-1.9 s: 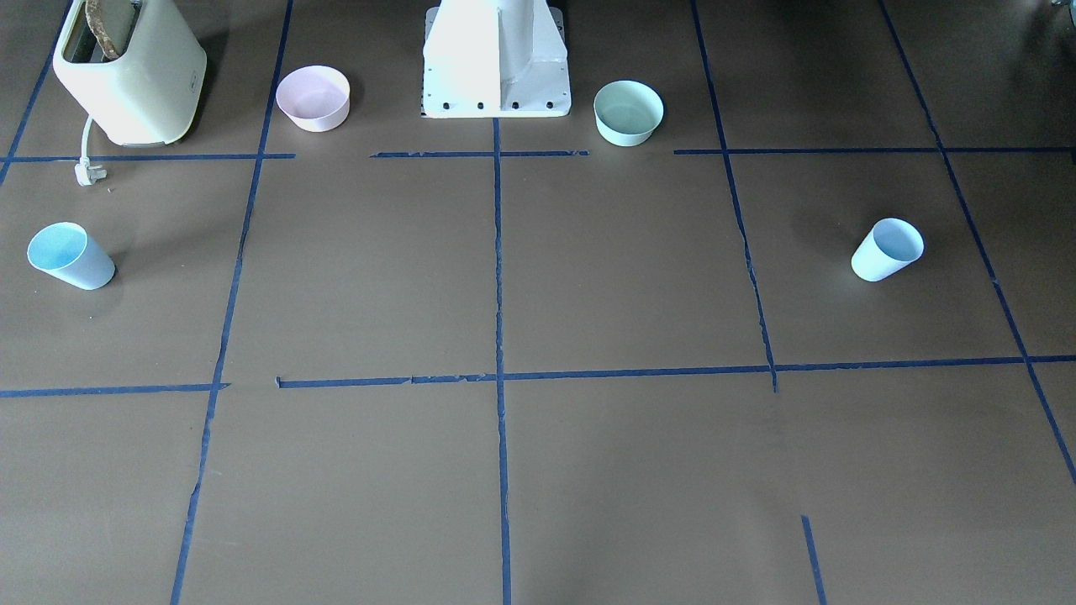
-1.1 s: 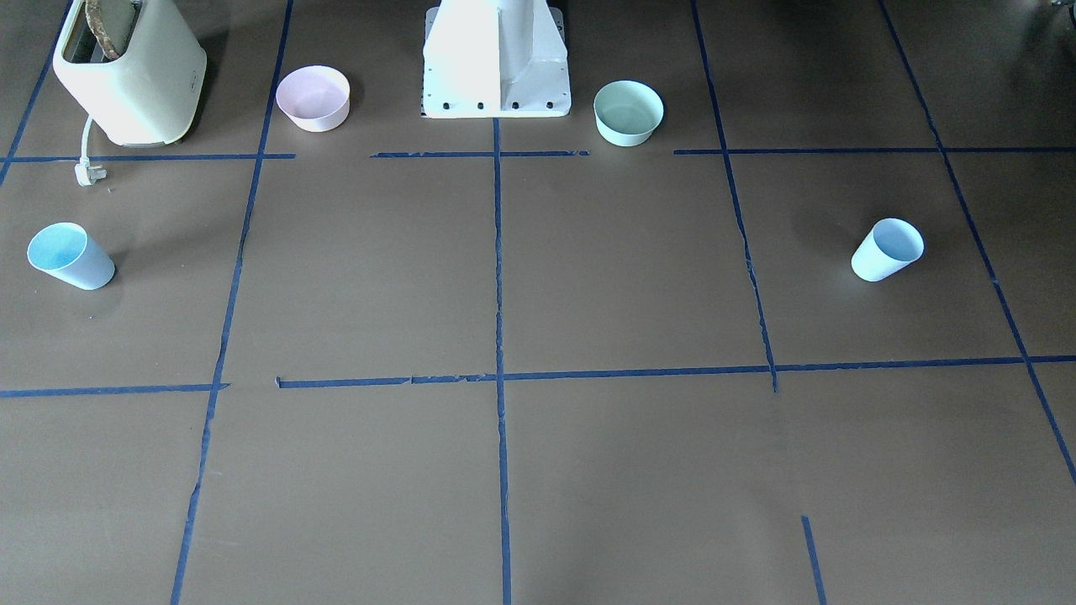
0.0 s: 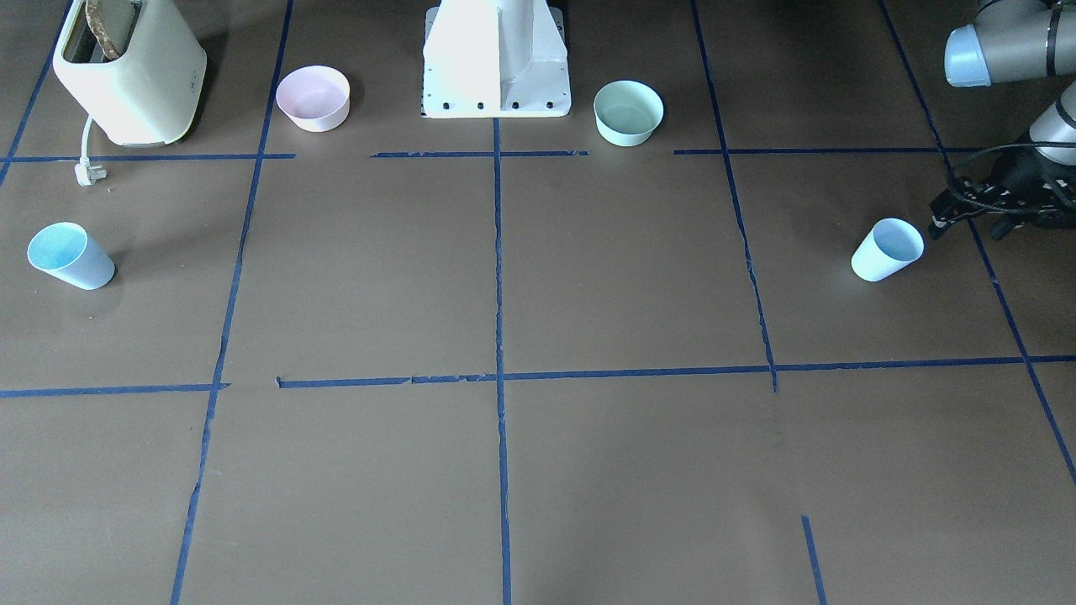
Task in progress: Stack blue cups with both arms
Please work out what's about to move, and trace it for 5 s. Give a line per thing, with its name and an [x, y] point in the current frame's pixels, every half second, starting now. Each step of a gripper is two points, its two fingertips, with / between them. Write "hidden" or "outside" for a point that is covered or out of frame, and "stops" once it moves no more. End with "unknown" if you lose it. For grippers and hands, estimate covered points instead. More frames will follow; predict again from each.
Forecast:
pale blue cup: [886, 249] [886, 249] [886, 249] [847, 246] [754, 247] [595, 256] [540, 258] [525, 258] [510, 257] stops
robot's left gripper: [991, 238]/[933, 236] [948, 238]/[895, 238] [927, 244]/[896, 245] [883, 242]/[881, 242] [790, 255]/[788, 255] [612, 253]/[610, 253] [533, 259]/[531, 259] [529, 254]/[518, 254] [572, 243]/[513, 244] [766, 245]/[701, 233] [1051, 218]/[981, 202]

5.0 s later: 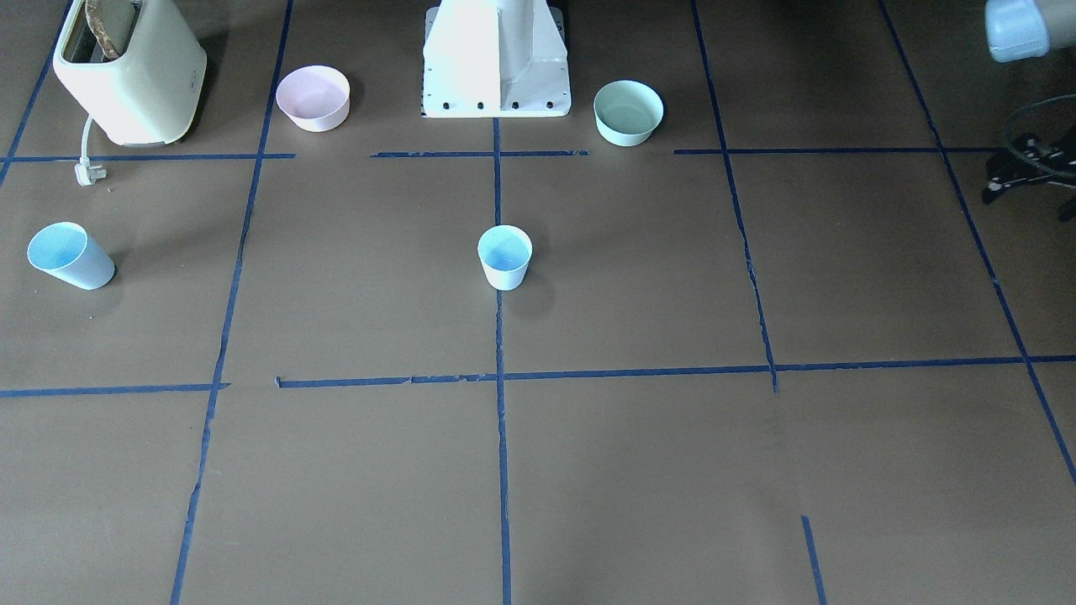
light blue cup: [71, 255] [71, 255] [71, 255] [71, 255] [95, 258] [156, 263] [218, 268] [333, 252] [455, 233] [498, 234] [502, 244]
robot's left gripper: [1051, 218]/[981, 202] outside stops
robot's right gripper: outside outside [44, 260]/outside [62, 250]/[0, 257] [66, 260]/[33, 264] [68, 261]/[66, 261] [185, 273]/[183, 273] [374, 243]/[372, 243] [467, 223]/[465, 223] [479, 225]/[477, 225] [499, 222]/[465, 214]

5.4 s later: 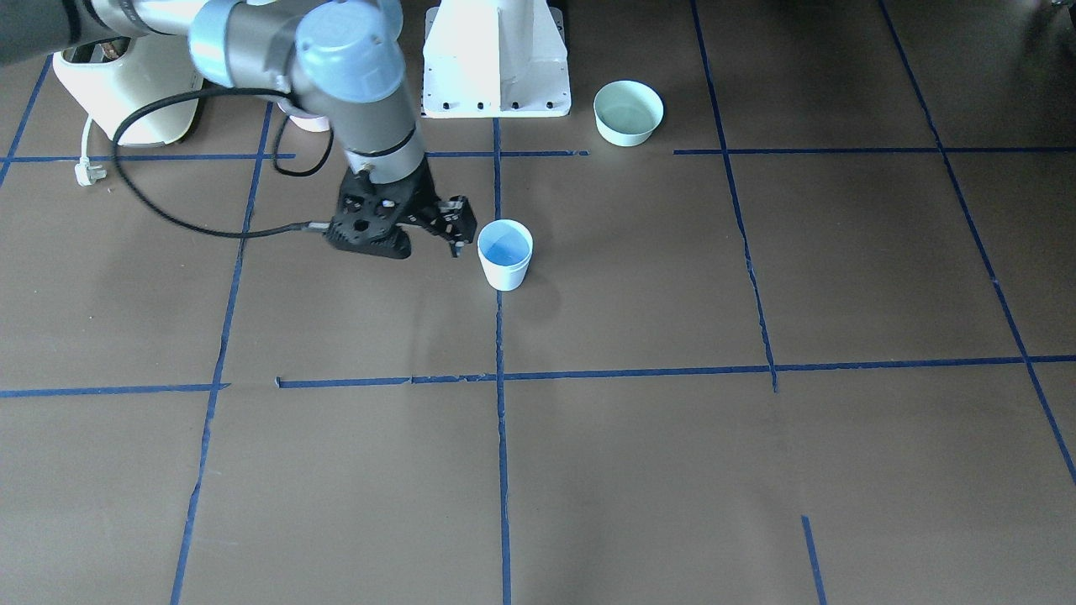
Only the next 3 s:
robot's right gripper: [454, 249]/[391, 240] [204, 310]/[129, 317] outside outside outside stops

